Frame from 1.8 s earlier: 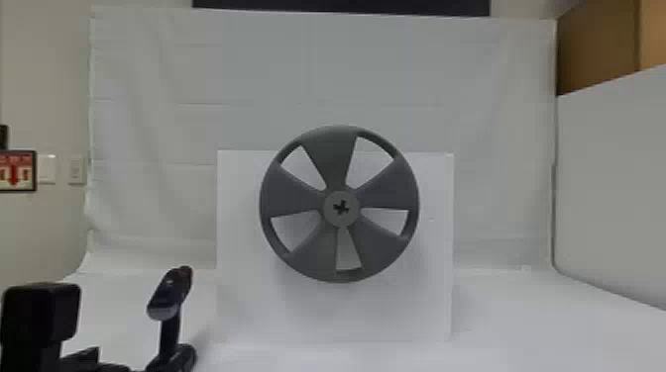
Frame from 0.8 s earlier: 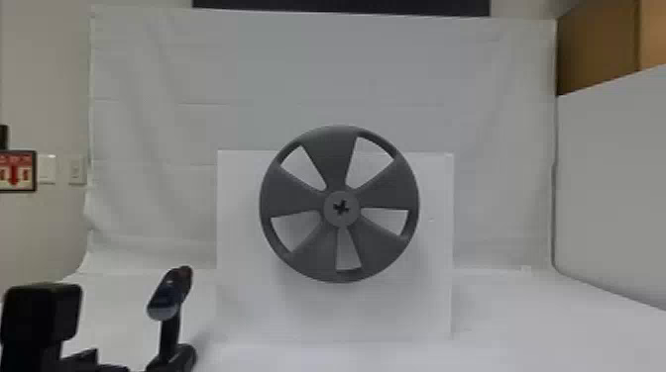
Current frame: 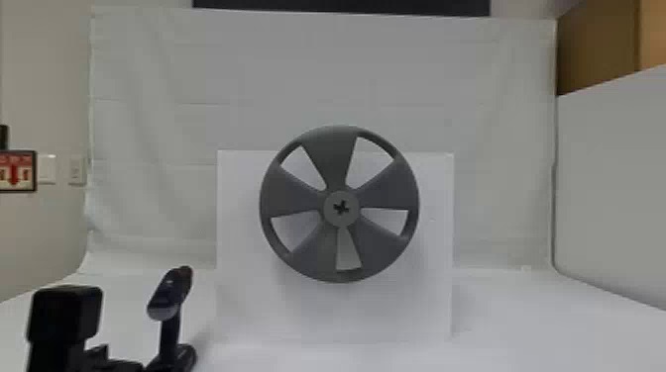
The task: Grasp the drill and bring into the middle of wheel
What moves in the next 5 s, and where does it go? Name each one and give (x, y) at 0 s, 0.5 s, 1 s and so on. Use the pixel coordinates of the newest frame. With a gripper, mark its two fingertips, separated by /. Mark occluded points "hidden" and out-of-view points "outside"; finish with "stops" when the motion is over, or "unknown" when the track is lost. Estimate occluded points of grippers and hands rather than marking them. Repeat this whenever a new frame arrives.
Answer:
dark blue cordless drill: (172, 320) (172, 320) (172, 320) (172, 320) (172, 320) (172, 320) (172, 320) (177, 319) (178, 318) (174, 317) (156, 303)
robot's left gripper: (115, 352)/(187, 358) (129, 345)/(198, 348) (144, 338)/(210, 338) (156, 331)/(220, 333) (155, 327)/(217, 328) (155, 330)/(215, 331) (156, 329)/(215, 329) (172, 327)/(200, 327) (176, 329)/(190, 329) (173, 328)/(188, 328) (147, 313)/(164, 312)

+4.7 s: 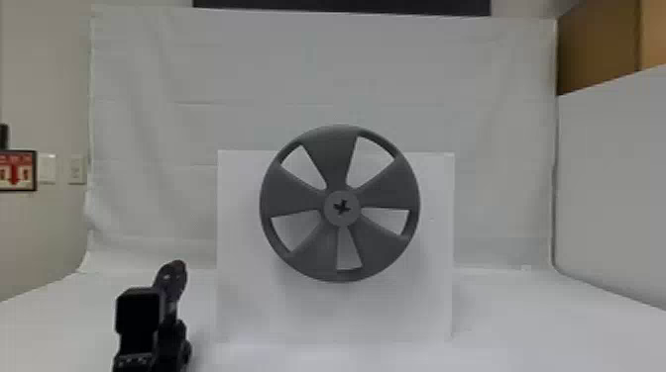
dark blue cordless drill: (166, 315) (150, 295) (143, 275) (198, 254) (257, 245) (297, 255) (326, 264) (322, 268) (317, 269) stops
robot's left gripper: (164, 325)/(179, 324) (145, 304)/(162, 304) (134, 284)/(152, 284) (192, 261)/(210, 263) (255, 250)/(273, 253) (290, 263)/(307, 267) (321, 270)/(338, 275) (316, 276)/(332, 281) (310, 277)/(326, 282) (308, 273)/(323, 278) (307, 273)/(323, 277)

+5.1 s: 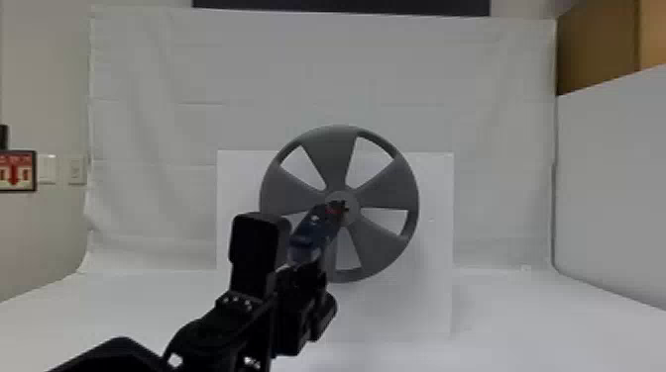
dark blue cordless drill: (315, 265) (314, 265) (313, 265) (309, 267) (304, 269) (264, 282) (224, 294) (213, 315) (210, 323) (209, 327) (208, 330)
robot's left gripper: (307, 272)/(323, 277) (306, 273)/(322, 277) (307, 273)/(322, 277) (306, 273)/(321, 278) (301, 277)/(317, 281) (252, 279)/(268, 281) (220, 303)/(235, 304) (210, 322)/(226, 322) (208, 332)/(223, 332) (207, 337)/(222, 337) (205, 338)/(221, 338)

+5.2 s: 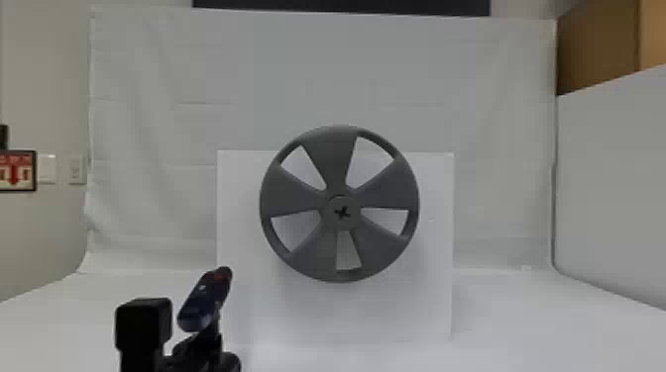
robot's left gripper: (206, 339)/(221, 339) (188, 346)/(226, 345) (165, 355)/(234, 352) (173, 348)/(236, 352) (137, 354)/(191, 358) (83, 355)/(141, 356) (43, 345)/(114, 340) (33, 333)/(108, 325) (31, 316)/(104, 313) (36, 338)/(109, 332) (28, 340)/(104, 333)

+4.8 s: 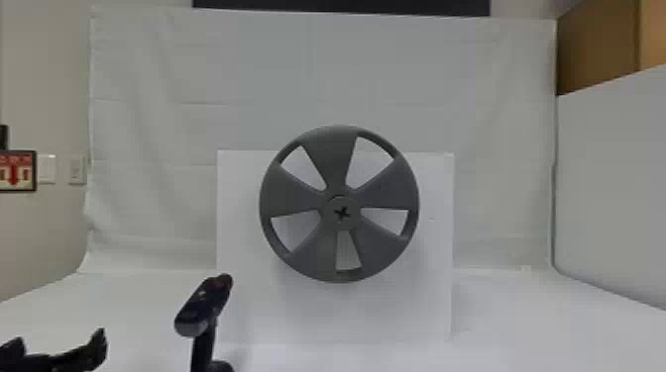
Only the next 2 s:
robot's left gripper: (32, 341)/(106, 334) (23, 334)/(104, 328) (46, 336)/(126, 335) (52, 336)/(130, 336) (45, 339)/(124, 339)

